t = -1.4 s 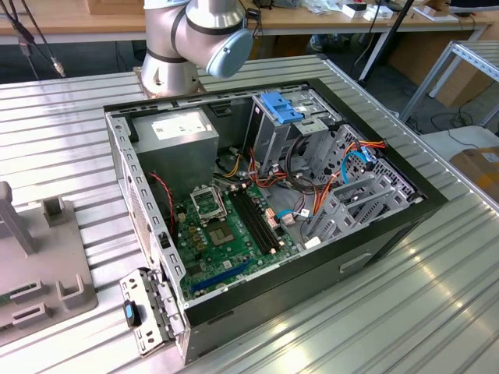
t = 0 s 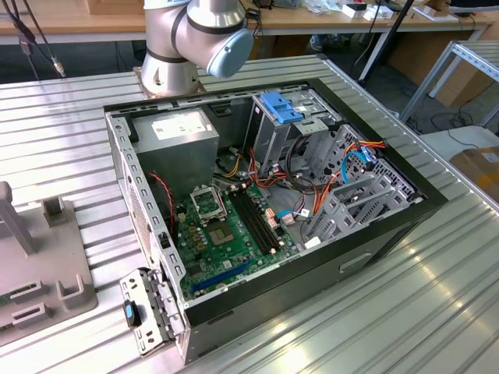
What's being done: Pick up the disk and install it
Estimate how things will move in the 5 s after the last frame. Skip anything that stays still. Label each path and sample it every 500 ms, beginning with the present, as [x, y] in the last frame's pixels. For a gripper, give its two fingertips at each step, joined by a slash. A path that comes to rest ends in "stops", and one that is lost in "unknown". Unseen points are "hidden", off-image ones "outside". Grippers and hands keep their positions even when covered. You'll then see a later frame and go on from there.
hard disk in blue caddy: hidden hidden hidden hidden [4, 88] [9, 74] [15, 67] [23, 65] [28, 63] [33, 63] [42, 61]

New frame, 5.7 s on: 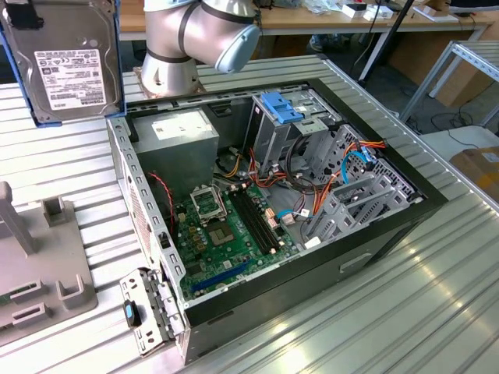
hard disk in blue caddy: [66, 59] [79, 58] [92, 57] [112, 56] [131, 54] [148, 53] [162, 52] [166, 51] stops
gripper: [28, 16]/[31, 29] [48, 16]/[52, 28] [64, 16]/[69, 28] [82, 15]/[87, 27] [101, 15]/[107, 26] [123, 14]/[130, 25] [138, 14]/[145, 25] [142, 14]/[149, 24] stops

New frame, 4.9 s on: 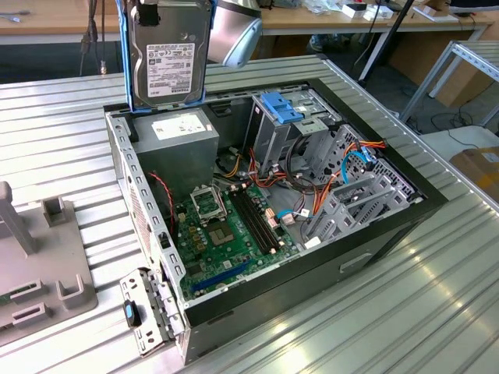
hard disk in blue caddy: [168, 51] [170, 51] [174, 51] [176, 51] [178, 51] [184, 50] [198, 49] [207, 48] [213, 48] [219, 47] [221, 47]
gripper: [145, 14]/[152, 24] [145, 13]/[152, 24] [153, 13]/[161, 24] [153, 13]/[161, 24] [154, 13]/[162, 24] [161, 13]/[168, 24] [179, 13]/[187, 23] [189, 13]/[198, 23] [195, 12]/[204, 22] [199, 12]/[208, 22] [203, 12]/[211, 22]

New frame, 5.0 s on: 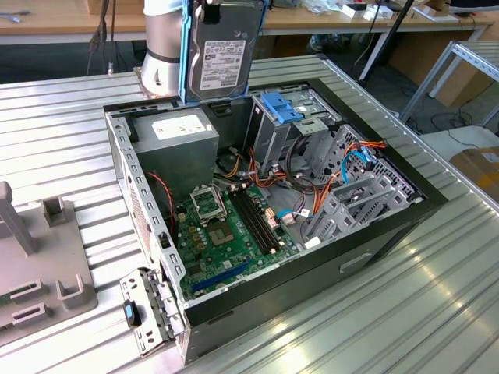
hard disk in blue caddy: [221, 47] [223, 47] [226, 47] [228, 47] [230, 47] [231, 46] [233, 46] [235, 46] [236, 46] stops
gripper: [203, 12]/[211, 22] [205, 12]/[214, 22] [208, 12]/[217, 22] [211, 12]/[220, 22] [213, 12]/[222, 22] [214, 12]/[223, 22] [217, 12]/[226, 22] [219, 12]/[227, 22] [220, 12]/[229, 22] stops

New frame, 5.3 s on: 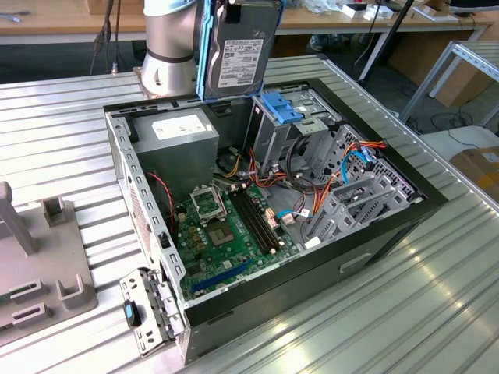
hard disk in blue caddy: [239, 45] [240, 45] [241, 45] [242, 45] [244, 47] [251, 56] [259, 65] [269, 77] [280, 89] [291, 102] [303, 117]
gripper: [223, 12]/[232, 21] [224, 12]/[233, 21] [224, 12]/[233, 21] [224, 12]/[233, 21] [227, 13]/[237, 23] [235, 21]/[244, 31] [244, 30]/[254, 41] [255, 42]/[266, 53] [266, 53]/[278, 66] [280, 67]/[293, 81] [289, 77]/[303, 92]

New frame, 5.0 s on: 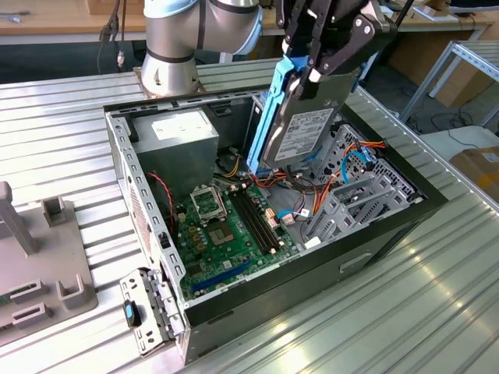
hard disk in blue caddy: [303, 117] [314, 130] [322, 140] [326, 145] [333, 145] [343, 143] [353, 141] [363, 139] [370, 138] [377, 138] [384, 137]
gripper: [289, 77]/[303, 92] [303, 91]/[318, 107] [314, 102]/[329, 119] [318, 106]/[334, 124] [327, 109]/[343, 128] [339, 107]/[355, 125] [350, 105]/[366, 122] [365, 102]/[381, 118] [378, 103]/[394, 119] [387, 103]/[404, 119] [398, 102]/[415, 117]

